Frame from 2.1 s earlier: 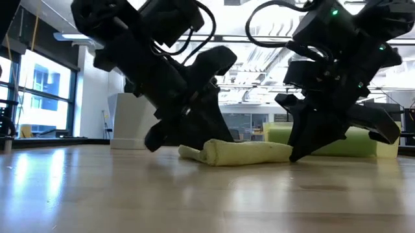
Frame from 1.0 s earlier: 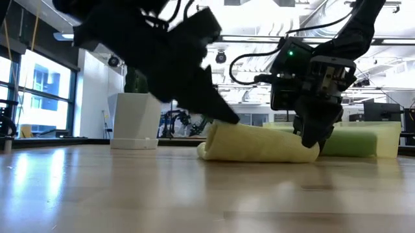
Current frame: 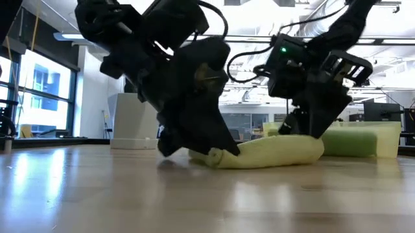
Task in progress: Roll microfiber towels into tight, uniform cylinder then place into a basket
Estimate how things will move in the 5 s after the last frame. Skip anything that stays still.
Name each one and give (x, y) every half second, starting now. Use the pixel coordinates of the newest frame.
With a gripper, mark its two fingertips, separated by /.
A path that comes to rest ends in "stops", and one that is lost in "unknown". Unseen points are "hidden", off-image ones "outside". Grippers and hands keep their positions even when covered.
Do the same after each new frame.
yellow microfiber towel: (261, 152) (259, 150) (259, 150) (259, 150) (259, 150) (260, 150) (261, 150) (246, 149) stops
robot's left gripper: (231, 157)/(235, 152) (219, 159)/(220, 159) (220, 159)/(220, 158) (224, 156)/(225, 155) (225, 156)/(225, 155) (226, 153)/(227, 152) (225, 138)/(227, 134) (226, 115)/(225, 116) (217, 112)/(215, 117) (215, 122)/(212, 125) (219, 122)/(219, 130)
robot's right gripper: (313, 138)/(304, 148) (325, 111)/(305, 117) (313, 119)/(294, 118) (320, 138)/(293, 132) (312, 142)/(292, 135) (302, 157)/(296, 155) (304, 147)/(303, 147) (288, 166)/(288, 166) stops

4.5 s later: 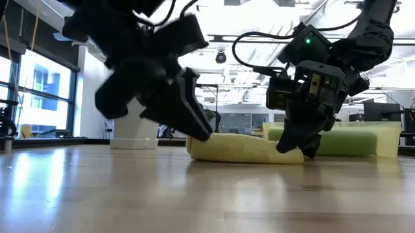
yellow microfiber towel: (244, 148) (246, 149) (248, 150) (249, 149) (250, 147) (249, 149) (249, 151) (253, 151) (258, 150) (262, 149) (263, 149)
robot's left gripper: (215, 122)/(212, 125) (219, 122)/(219, 130) (224, 130)/(224, 136) (220, 155)/(221, 155) (213, 161)/(221, 155) (217, 159)/(222, 155) (221, 155)/(226, 150) (239, 137)/(244, 132) (222, 118)/(227, 118) (226, 117)/(227, 121) (225, 149)/(230, 152)
robot's right gripper: (287, 168)/(287, 168) (286, 167)/(286, 167) (286, 167)/(286, 167) (288, 153)/(284, 158) (312, 106)/(291, 104) (291, 156)/(276, 146) (288, 163)/(273, 154) (289, 165)/(288, 164) (306, 166)/(305, 166) (304, 162)/(304, 162) (304, 161)/(304, 162)

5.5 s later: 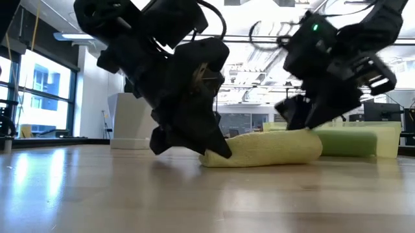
yellow microfiber towel: (262, 149) (261, 149) (259, 150) (257, 150) (255, 150) (260, 148) (265, 147) (267, 148) stops
robot's left gripper: (219, 166)/(220, 164) (218, 166)/(220, 164) (220, 165)/(222, 163) (226, 160)/(229, 157) (215, 148)/(218, 145) (201, 151)/(201, 155) (212, 99)/(210, 109) (236, 119)/(241, 126) (233, 152)/(240, 153) (232, 160)/(239, 159) (232, 159)/(240, 158)
robot's right gripper: (307, 132)/(291, 138) (319, 126)/(299, 121) (302, 147)/(286, 138) (306, 169)/(287, 160) (302, 170)/(300, 169) (308, 166)/(307, 167) (312, 165)/(312, 165) (314, 162)/(313, 163) (315, 158)/(311, 164) (299, 107)/(285, 113) (288, 125)/(269, 120)

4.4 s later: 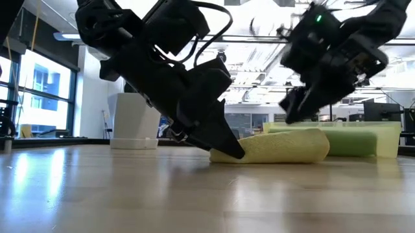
yellow microfiber towel: (271, 147) (269, 148) (267, 149) (265, 150) (280, 142) (294, 134) (309, 127) (313, 131) stops
robot's left gripper: (231, 160)/(238, 159) (232, 159)/(239, 158) (232, 159)/(240, 157) (236, 145)/(244, 142) (213, 101)/(219, 96) (211, 73)/(217, 69) (211, 77)/(217, 74) (211, 77)/(217, 74) (208, 59)/(214, 54) (170, 17)/(172, 8) outside
robot's right gripper: (302, 117)/(291, 125) (286, 114)/(270, 111) (281, 158)/(264, 149) (275, 166)/(271, 164) (273, 131)/(272, 131) (301, 103)/(301, 103) (304, 122)/(304, 122) (309, 130)/(308, 127) (303, 110)/(302, 107) (308, 64)/(307, 68) (318, 34)/(313, 48)

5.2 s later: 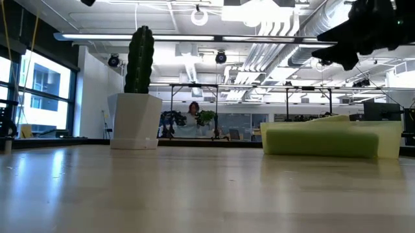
robot's left gripper: outside (121, 5)/outside (124, 51)/(128, 43) (125, 80)/(128, 72) (113, 107)/(117, 100) (110, 110)/(113, 108) (109, 112)/(111, 111) (108, 116)/(109, 114) (115, 68)/(115, 62) (110, 42)/(110, 35) (108, 46)/(109, 40)
robot's right gripper: (318, 39)/(312, 54) (313, 62)/(308, 76) (312, 69)/(309, 82) (314, 78)/(310, 88) (316, 83)/(311, 93) (316, 85)/(312, 94) (316, 85)/(312, 94) (316, 84)/(312, 93) (319, 62)/(314, 74) (314, 67)/(315, 77) (319, 79)/(328, 85)

